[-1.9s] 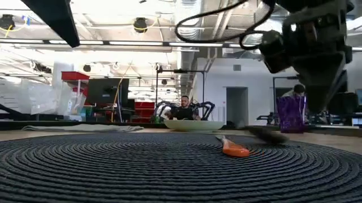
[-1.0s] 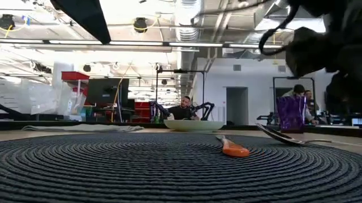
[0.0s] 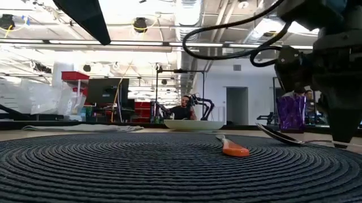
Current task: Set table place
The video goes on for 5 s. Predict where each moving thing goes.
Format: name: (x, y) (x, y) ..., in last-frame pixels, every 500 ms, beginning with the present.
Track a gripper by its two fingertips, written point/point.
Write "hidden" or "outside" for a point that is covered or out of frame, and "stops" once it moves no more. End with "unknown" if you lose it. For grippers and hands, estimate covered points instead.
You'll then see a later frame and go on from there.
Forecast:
spoon with orange handle: (314, 139) (314, 139) (314, 139) (314, 139) (314, 135) (292, 101) (259, 81) (270, 79) (282, 87) (270, 82) (259, 85)
left gripper: (105, 45)/(110, 43) (105, 45)/(110, 43) (106, 46)/(111, 44) (109, 47)/(114, 45) (109, 47)/(115, 45) (110, 47)/(116, 45) (111, 47)/(116, 45) (119, 51)/(124, 48) (128, 52)/(133, 50) stops
right gripper: (341, 149)/(343, 141) (338, 148)/(340, 143) (336, 148)/(338, 145) (336, 149)/(338, 146) (335, 144)/(338, 142) (289, 109)/(292, 106) (238, 86)/(239, 83) (244, 87)/(244, 83) (256, 97)/(255, 92) (247, 99)/(245, 93) (244, 100)/(242, 95)

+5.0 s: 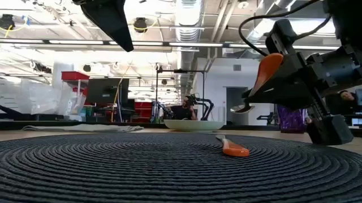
spoon with orange handle: (259, 85) (272, 80) (270, 85) (264, 63) (288, 91) (305, 103) (308, 130) (307, 139) (305, 144) stops
left gripper: (128, 52)/(134, 50) (128, 52)/(134, 50) (130, 51)/(135, 48) (130, 51)/(135, 48) (128, 52)/(134, 50) (128, 52)/(134, 50) (128, 53)/(133, 51) (128, 51)/(133, 48) (130, 50)/(135, 47) (144, 36)/(149, 32) (153, 37)/(158, 34)
right gripper: (244, 100)/(242, 95) (252, 99)/(249, 90) (249, 104)/(242, 88) (245, 81)/(240, 67) (272, 106)/(262, 90) (306, 105)/(291, 86) (361, 124)/(361, 104) (361, 119)/(361, 101) outside (361, 85)/(361, 76) (275, 78)/(278, 73)

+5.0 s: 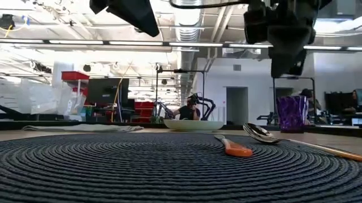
spoon with orange handle: (305, 144) (305, 144) (305, 144) (305, 144) (305, 144) (305, 144) (303, 143) (301, 142) (283, 140) (274, 140) (277, 143)
right gripper: (275, 78)/(278, 73) (271, 107)/(274, 103) (249, 109)/(251, 105) (259, 131)/(258, 125) (249, 129)/(251, 124) (249, 130)/(250, 125) (249, 131)/(250, 127) (249, 131)/(249, 128) (242, 131)/(243, 128) (241, 127)/(243, 124) (250, 118)/(252, 115)

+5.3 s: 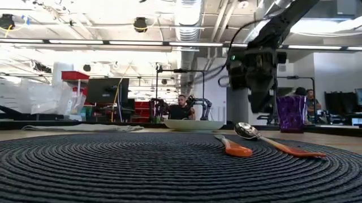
left gripper: outside (109, 42)/(112, 40) (118, 73)/(121, 70) (120, 91)/(124, 87) (122, 103)/(127, 97) (125, 115)/(130, 107) (125, 123)/(128, 116) (123, 128)/(122, 123) (122, 132)/(117, 129) (124, 133)/(118, 129) (127, 133)/(124, 131)
right gripper: (255, 113)/(257, 110) (247, 52)/(251, 50) (260, 24)/(265, 23) outside outside outside outside outside outside outside outside

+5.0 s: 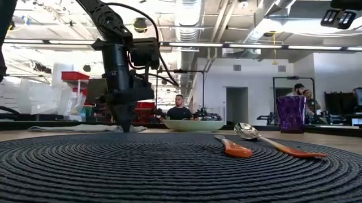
grey cloth napkin: (87, 128) (93, 124) (99, 120) (91, 112) (92, 110) (106, 116) (117, 117) (128, 119) (142, 120) (143, 121) (149, 123)
left gripper: (127, 133)/(124, 131) (113, 118)/(113, 116) (100, 103)/(102, 101) (88, 87)/(95, 87) (96, 81)/(102, 80) (115, 89)/(119, 87) (132, 86)/(135, 85) (152, 89)/(156, 87) (160, 78)/(163, 75) (160, 80)/(163, 77) (165, 90)/(176, 78)

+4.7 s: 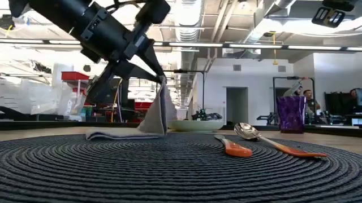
grey cloth napkin: (147, 120) (150, 125) (152, 129) (152, 129) (152, 129) (152, 129) (152, 129) (152, 129) (152, 129) (152, 129) (148, 128)
left gripper: (161, 82)/(165, 79) (168, 95)/(183, 78) (174, 99)/(195, 74) outside outside outside outside outside outside outside outside
right gripper: outside outside outside (214, 43)/(219, 43) (212, 59)/(216, 58) (211, 76)/(214, 72) (200, 96)/(204, 98) (183, 106)/(189, 110) (186, 116)/(191, 121) (192, 121)/(199, 126) (190, 123)/(199, 129)

